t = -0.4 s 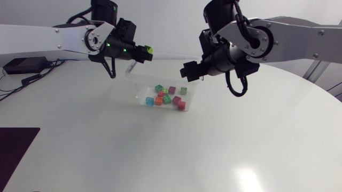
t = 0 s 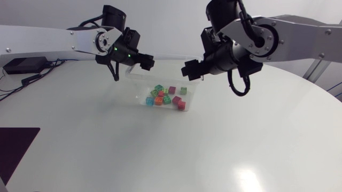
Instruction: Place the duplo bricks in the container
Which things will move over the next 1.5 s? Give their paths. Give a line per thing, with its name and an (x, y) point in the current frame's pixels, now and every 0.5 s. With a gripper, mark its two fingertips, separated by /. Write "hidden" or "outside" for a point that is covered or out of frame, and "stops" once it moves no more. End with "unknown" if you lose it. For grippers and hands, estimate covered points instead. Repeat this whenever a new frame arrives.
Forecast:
robot's left gripper: (139, 63)/(153, 67) (79, 36)/(104, 41) (31, 74)/(62, 79) (12, 93)/(49, 98)
robot's right gripper: (191, 73)/(212, 67) (227, 59)/(253, 55) (277, 81)/(310, 78) (291, 96)/(326, 95)

